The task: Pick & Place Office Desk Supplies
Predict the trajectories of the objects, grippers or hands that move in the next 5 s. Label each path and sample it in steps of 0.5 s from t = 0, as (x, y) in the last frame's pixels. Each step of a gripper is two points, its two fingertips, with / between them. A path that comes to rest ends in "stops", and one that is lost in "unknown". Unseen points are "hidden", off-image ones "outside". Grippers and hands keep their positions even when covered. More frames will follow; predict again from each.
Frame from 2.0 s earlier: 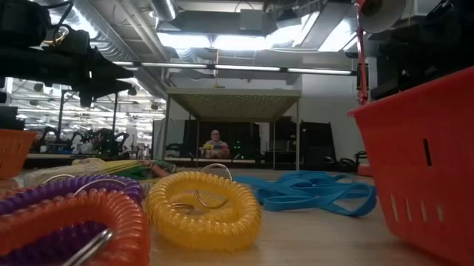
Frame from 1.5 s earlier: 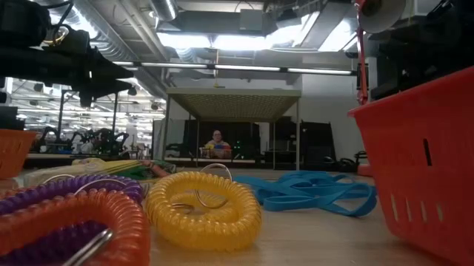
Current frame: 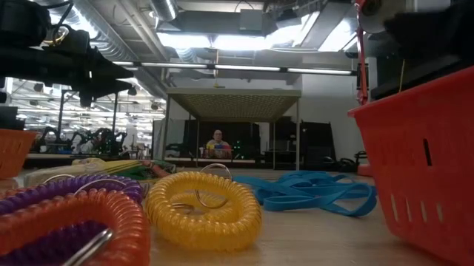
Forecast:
left gripper: (134, 74)/(133, 86) (121, 33)/(121, 53) outside outside outside outside outside outside outside (81, 137)/(121, 137) (81, 161)/(124, 160)
right gripper: (384, 23)/(393, 38) (381, 9)/(397, 53) (381, 0)/(388, 42) outside outside outside outside outside outside outside outside

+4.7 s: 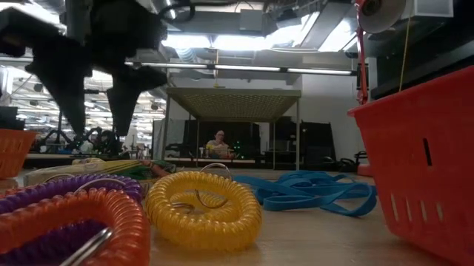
yellow crayon box: (89, 167) (88, 167) (82, 165) (70, 163) (97, 121) (125, 42) (53, 24) hidden hidden hidden hidden
left gripper: (81, 137)/(121, 137) (78, 171)/(120, 169) (67, 176)/(99, 175) (78, 174)/(92, 174) (125, 126)/(139, 128) (153, 43)/(167, 46) (61, 27)/(76, 32) outside outside outside outside

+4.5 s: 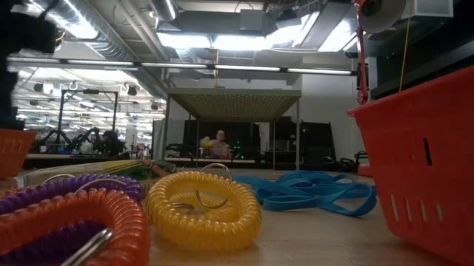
yellow and green crayon box: (99, 175) (99, 175) (99, 175) (99, 175) (99, 175) (92, 176) (83, 80) hidden hidden hidden hidden
orange coil keychain: (63, 238) (63, 238) (63, 238) (63, 238) (63, 238) (69, 242) (73, 247) stops
left gripper: outside outside (189, 110)/(210, 91) (155, 116)/(179, 102) (119, 138)/(146, 135) (121, 183)/(142, 194) (116, 90)/(132, 102) outside outside outside outside

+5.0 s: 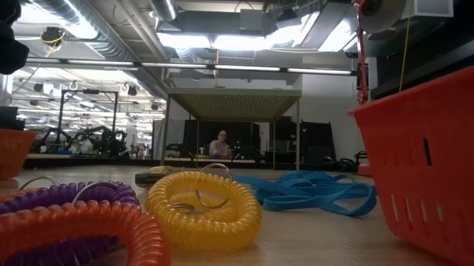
yellow and green crayon box: (164, 177) (164, 177) (164, 177) (164, 177) (159, 176) (159, 172) (133, 112) (69, 62) (13, 75) hidden hidden
left gripper: outside (60, 61)/(76, 41) (107, 109)/(131, 94) (147, 154)/(179, 146) (147, 175)/(183, 175) (148, 173)/(177, 176) (124, 111)/(150, 113) (59, 63)/(77, 63) (0, 78)/(4, 77) outside outside

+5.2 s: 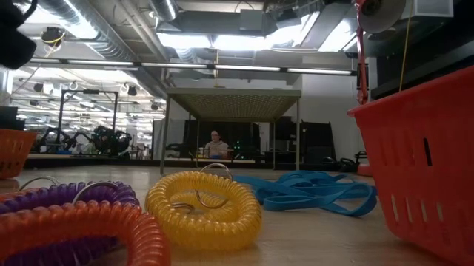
orange coil keychain: (19, 205) (19, 205) (19, 205) (19, 205) (17, 205) (12, 205) hidden (7, 202) (192, 46) hidden hidden
orange coil keychain: (74, 248) (74, 248) (74, 248) (74, 248) (74, 248) (76, 249) (77, 250) (80, 258) (85, 263) stops
purple coil keychain: (92, 214) (92, 214) (92, 214) (92, 214) (92, 214) (92, 214) (94, 215) (107, 217) stops
left gripper: outside outside (141, 28)/(148, 28) (125, 69)/(144, 67) (78, 105)/(112, 120) (29, 166)/(64, 171) (4, 214)/(53, 207) (11, 211)/(31, 207) (185, 53)/(203, 56) (258, 76)/(274, 78) (331, 99)/(345, 99)

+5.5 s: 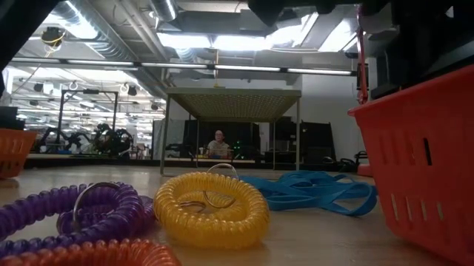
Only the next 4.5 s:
purple coil keychain: (63, 222) (63, 222) (63, 222) (63, 222) (62, 222) (60, 222) (58, 223) (55, 223) (54, 225) (52, 226)
left gripper: (404, 122)/(416, 120) (408, 147)/(429, 148) (411, 163)/(437, 164) outside outside outside outside (139, 188)/(174, 188) (156, 171)/(187, 172) (150, 192)/(183, 190)

